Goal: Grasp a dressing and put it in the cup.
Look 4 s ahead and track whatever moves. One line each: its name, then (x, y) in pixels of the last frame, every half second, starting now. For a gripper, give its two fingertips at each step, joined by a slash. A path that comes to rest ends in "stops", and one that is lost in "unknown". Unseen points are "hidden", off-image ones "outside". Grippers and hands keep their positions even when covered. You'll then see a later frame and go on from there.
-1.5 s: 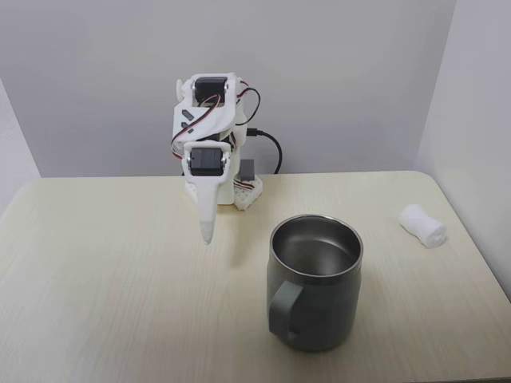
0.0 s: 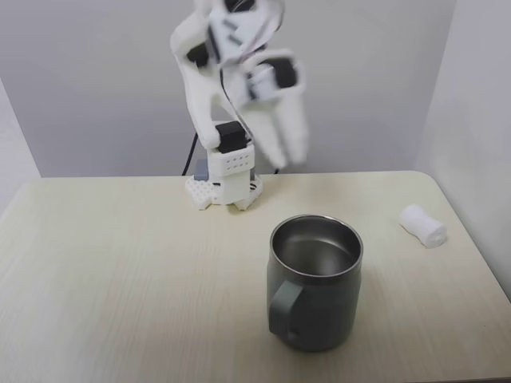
white gauze roll: (422, 226) (422, 226) (421, 227) (421, 227) (396, 191) (355, 132) (311, 184) (309, 213) (310, 271)
white robot gripper: (281, 166)/(300, 163) (323, 190)/(343, 186) (366, 213)/(385, 210) (408, 237)/(427, 234) (386, 202)/(405, 198) (349, 144)/(370, 139) (306, 196)/(322, 194) (302, 223)/(318, 223) (299, 211)/(334, 213)

